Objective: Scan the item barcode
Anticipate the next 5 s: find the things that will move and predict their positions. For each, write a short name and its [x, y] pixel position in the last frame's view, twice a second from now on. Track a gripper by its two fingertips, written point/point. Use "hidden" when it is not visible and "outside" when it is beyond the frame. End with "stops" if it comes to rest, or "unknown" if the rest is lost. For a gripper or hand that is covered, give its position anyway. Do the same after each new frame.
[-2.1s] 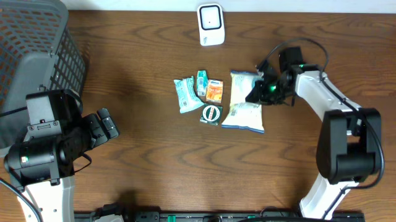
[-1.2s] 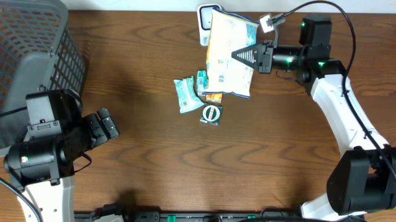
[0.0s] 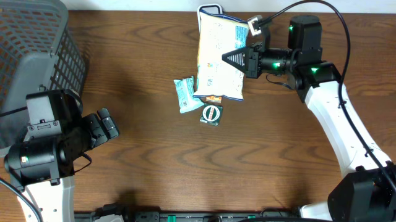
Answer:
white and yellow snack bag: [222, 56] [221, 59] [222, 62] [222, 63] [227, 65] [256, 80] [299, 99] [296, 105] [282, 111] [261, 112] [261, 112]
robot's right gripper: [223, 57]/[223, 57] [222, 60]/[222, 60] [223, 63]/[223, 63] [224, 63]/[224, 63] [225, 65]/[225, 65] [264, 78]/[264, 78] [305, 92]/[305, 92] [294, 102]/[297, 101] [253, 113]/[273, 104] [240, 104]/[260, 95] [275, 101]/[275, 101]

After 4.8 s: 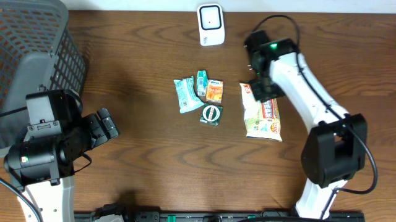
robot's right gripper: [268, 99]/[275, 97] [271, 104]/[271, 104] [266, 120]/[266, 120] [262, 93]/[262, 93] [250, 100]/[250, 100] [261, 111]/[261, 111] [256, 135]/[256, 135] [252, 116]/[252, 116] [256, 105]/[257, 105] [250, 106]/[256, 106] [257, 132]/[260, 132]

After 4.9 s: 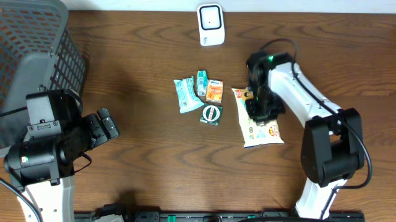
white and yellow snack bag: [257, 117] [257, 117] [257, 118] [257, 117] [257, 117] [257, 117] [257, 117] [255, 116] [249, 114] [251, 110] [258, 109]
robot's right gripper: [258, 126]/[262, 125] [249, 138]/[251, 138] [252, 111]/[269, 107] [246, 116]/[268, 113] [257, 95]/[287, 94] [281, 93]/[308, 98] [264, 106]/[286, 111] [256, 112]/[272, 116] [257, 120]/[257, 120] [264, 105]/[264, 105] [286, 93]/[286, 93]

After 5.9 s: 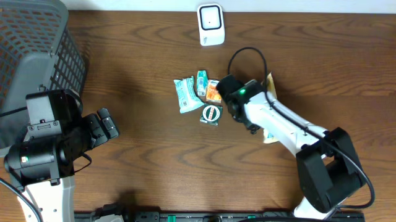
white and yellow snack bag: [269, 108] [254, 116] [243, 118] [243, 119] [242, 121] [242, 121] [242, 121] [239, 122] [236, 109] [236, 85] [231, 76]
robot's right gripper: [263, 117]/[274, 112] [224, 108]/[239, 101] [246, 84]/[264, 79] [255, 98]/[261, 98] [241, 122]/[244, 122] [244, 102]/[268, 100] [247, 107]/[273, 107] [240, 120]/[252, 121] [238, 119]/[238, 119] [242, 81]/[242, 81] [233, 73]/[233, 73]

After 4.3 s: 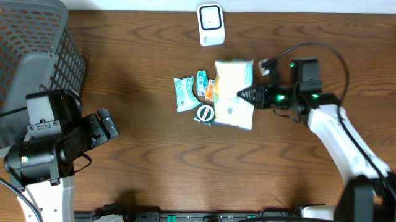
white and yellow snack bag: [234, 94] [236, 76] [223, 75] [220, 76] [220, 76] [220, 78] [220, 77] [220, 76] [244, 86] [259, 89] [269, 88]
robot's right gripper: [239, 93]/[239, 93] [243, 75]/[243, 75] [227, 75]/[227, 75] [227, 77]/[227, 77] [226, 77]/[226, 77] [226, 78]/[226, 78] [226, 78]/[226, 78] [226, 77]/[226, 77] [240, 85]/[240, 85] [266, 91]/[266, 91] [280, 85]/[280, 85]

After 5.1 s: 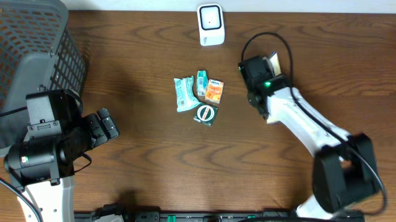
white and yellow snack bag: [271, 88] [255, 102] [245, 108] [250, 113] [252, 113] [249, 113] [251, 107] [266, 94] [270, 96] [256, 103] [245, 111]
robot's right gripper: [280, 90]/[280, 90] [244, 112]/[252, 102] [219, 113]/[236, 95] [234, 111]/[257, 99] [248, 115]/[274, 112] [240, 118]/[259, 116] [246, 113]/[247, 113] [269, 84]/[270, 83] [268, 103]/[276, 98] [230, 122]/[252, 109] [211, 120]/[236, 105]

